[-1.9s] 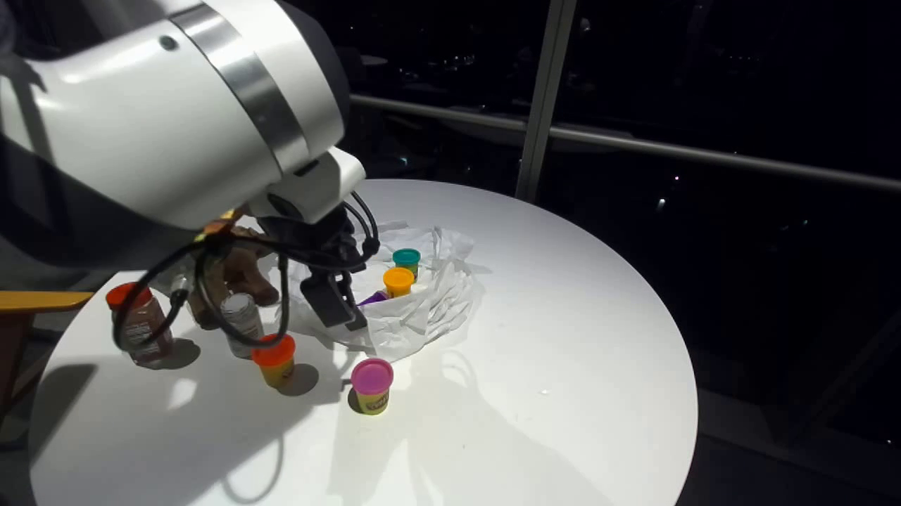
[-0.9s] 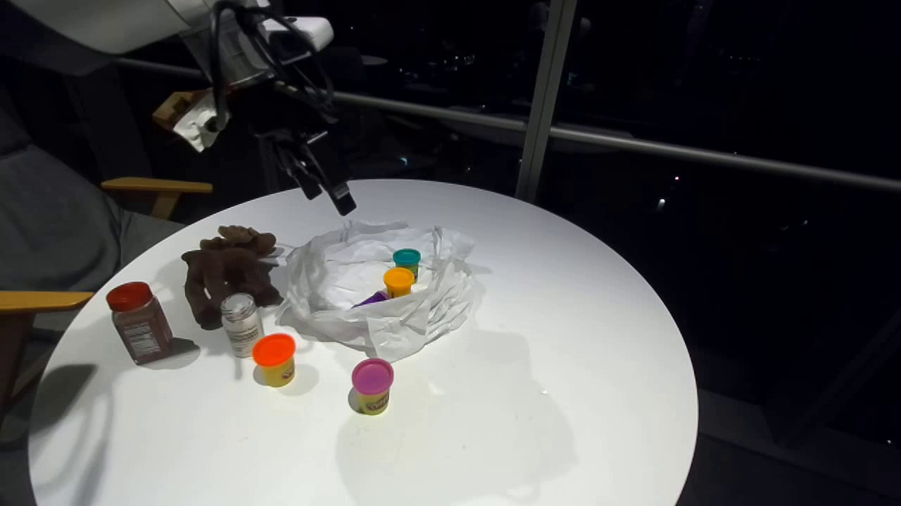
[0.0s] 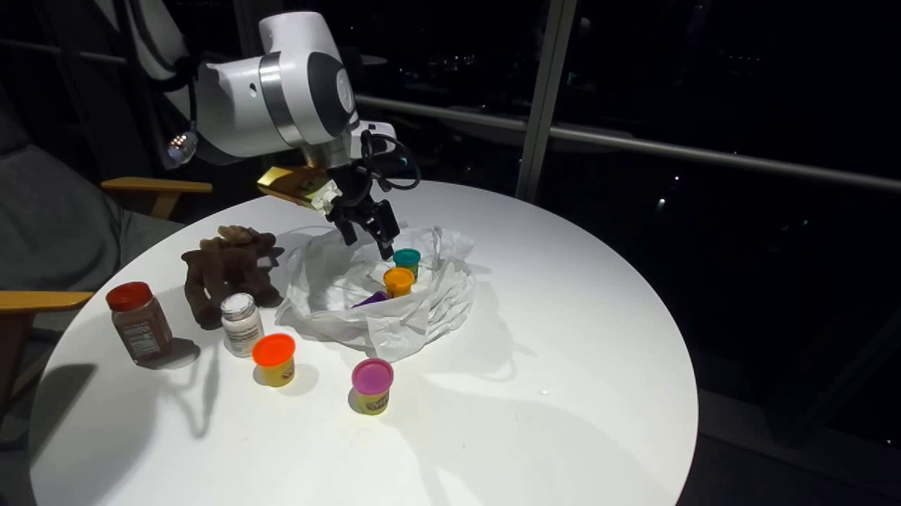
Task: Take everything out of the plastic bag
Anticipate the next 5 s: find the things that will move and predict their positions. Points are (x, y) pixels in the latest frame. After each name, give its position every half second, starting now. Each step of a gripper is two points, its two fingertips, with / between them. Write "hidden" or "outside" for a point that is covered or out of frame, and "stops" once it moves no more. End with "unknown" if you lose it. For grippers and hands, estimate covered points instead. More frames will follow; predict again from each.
teal-lidded Play-Doh tub: (407, 264) (407, 264) (407, 256) (408, 248) (408, 239) (366, 227) (295, 256) (249, 295) (207, 335) (168, 373) (176, 378)
gripper: (387, 255)/(353, 243) (410, 259)/(376, 249) (421, 263)/(388, 252) (420, 264)/(402, 258) (422, 237)/(404, 231) (384, 225)/(368, 216) (312, 252)/(301, 241) (222, 311)/(221, 290) (199, 326)/(189, 300) (187, 378)/(172, 352) (199, 384)/(183, 362)

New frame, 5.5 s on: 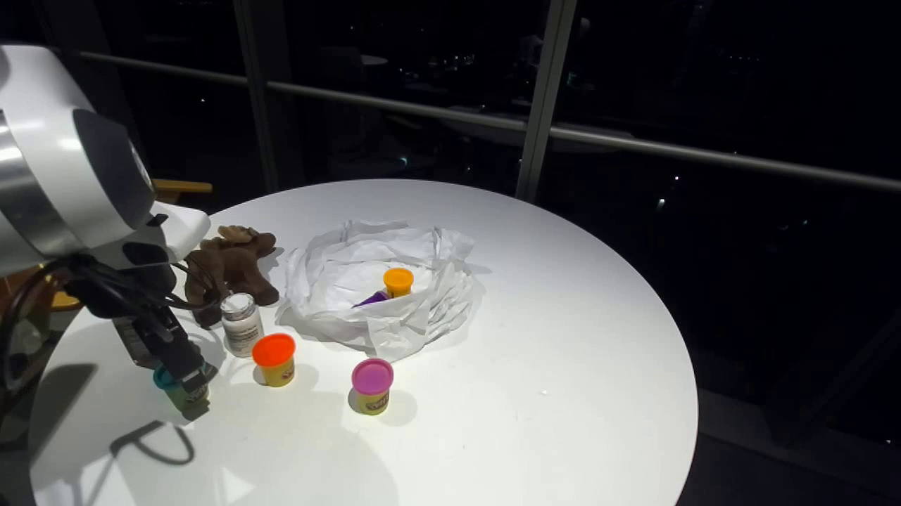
yellow-orange-lidded Play-Doh tub: (398, 285) (398, 285) (398, 285) (398, 285) (398, 285) (398, 285) (398, 285) (397, 272) (358, 277) (288, 308) (247, 356)
gripper: (195, 382)/(168, 347) (245, 322)/(219, 292) (340, 268)/(305, 242) (375, 242)/(336, 222) (390, 270)/(354, 250) (413, 283)/(377, 265) (413, 288)/(388, 275) (415, 278)/(395, 268) (388, 256)/(363, 248) (306, 306)/(274, 298) (271, 353)/(237, 345)

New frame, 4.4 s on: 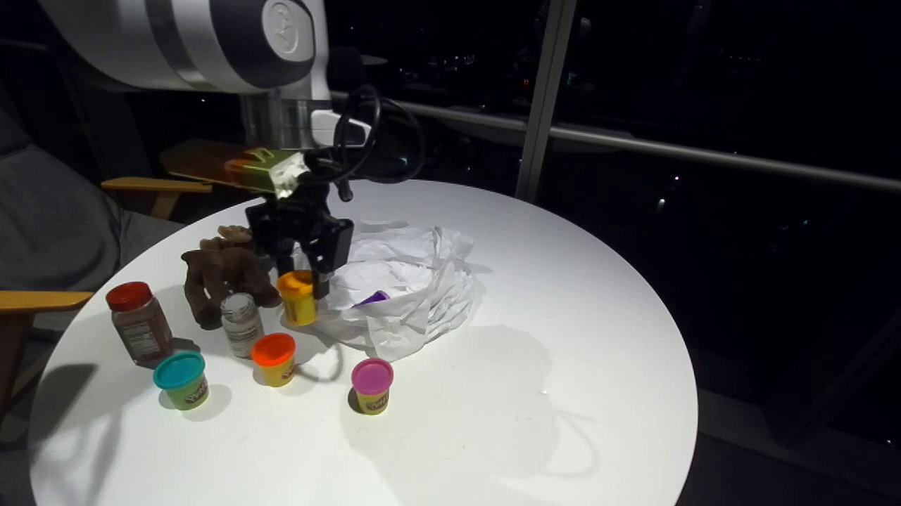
yellow-orange-lidded Play-Doh tub: (298, 298) (248, 349) (262, 372) (280, 394) (296, 412) stops
gripper: (323, 294)/(293, 286) (272, 343)/(238, 335) (287, 380)/(252, 373) (321, 389)/(286, 380) (321, 395)/(270, 382) (344, 348)/(285, 333) (342, 264)/(293, 246) (369, 249)/(323, 237) (372, 286)/(328, 275) (372, 309)/(329, 296) (375, 331)/(333, 316)

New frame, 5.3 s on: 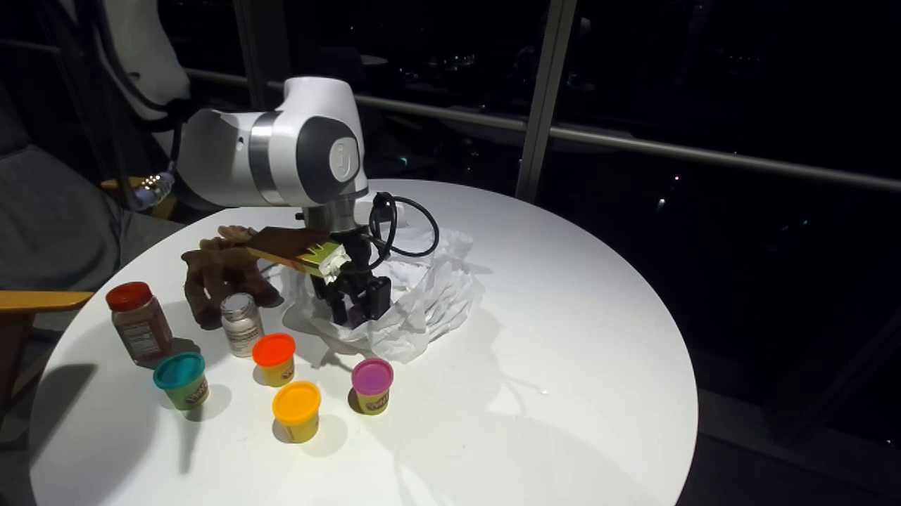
translucent purple cylinder toy: (367, 311) (377, 306) (387, 294) (389, 294) (400, 325) (410, 329) (405, 336) (409, 342) (407, 343) (396, 344) (390, 350)
gripper: (371, 334)/(342, 323) (375, 332)/(354, 323) (383, 311)/(363, 300) (372, 318)/(353, 300) (374, 353)/(357, 327) (395, 350)/(381, 323) (391, 354)/(378, 329) (393, 363)/(381, 337) (398, 361)/(388, 331) (380, 359)/(372, 328) (373, 366)/(365, 336)

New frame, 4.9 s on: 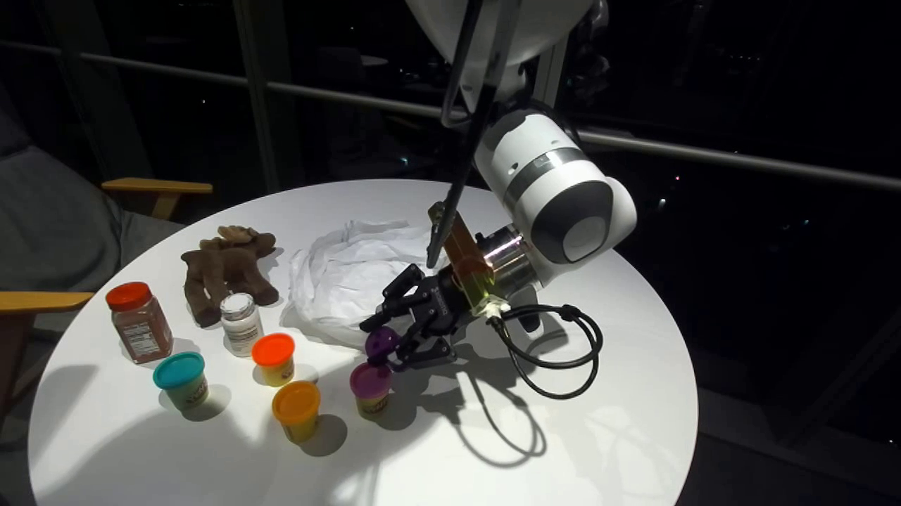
translucent purple cylinder toy: (389, 350) (398, 349) (407, 352) (414, 360) (418, 368) (412, 380) stops
gripper: (373, 367)/(364, 336) (381, 363)/(372, 333) (396, 370)/(387, 340) (406, 378)/(398, 346) (406, 382)/(398, 350) (430, 391)/(416, 337) (448, 388)/(432, 328) (469, 330)/(445, 285) (462, 253)/(432, 228) (434, 236)/(410, 220) (398, 270)/(387, 251)

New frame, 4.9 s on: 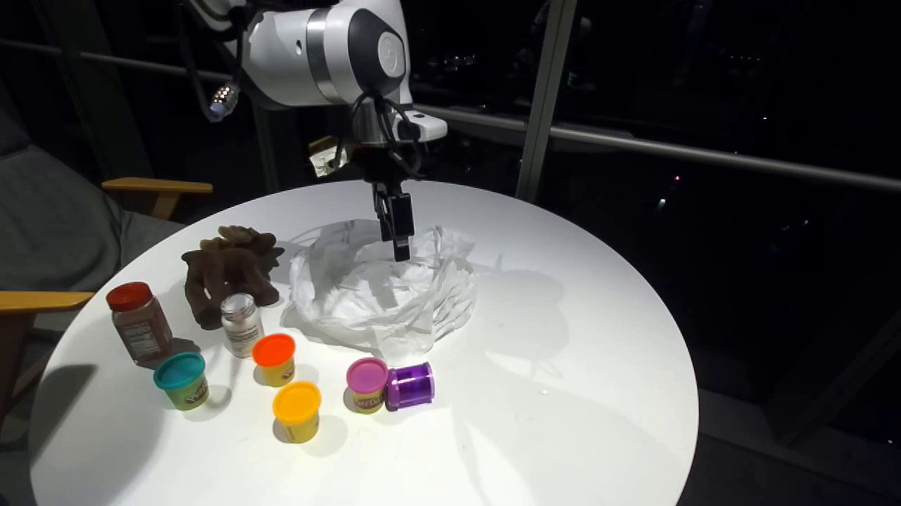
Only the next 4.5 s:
red and green toy fruit: hidden hidden hidden hidden (430, 310) (434, 307) (437, 306) (428, 308) (412, 313) (397, 319)
gripper: (404, 259)/(390, 241) (387, 299)/(387, 276) (392, 317)/(407, 291) (402, 326)/(425, 300) (420, 328)/(445, 302) (427, 323)/(450, 296) (436, 325)/(449, 308) (440, 312)/(451, 297) (424, 279)/(435, 263) (397, 328)/(412, 306)

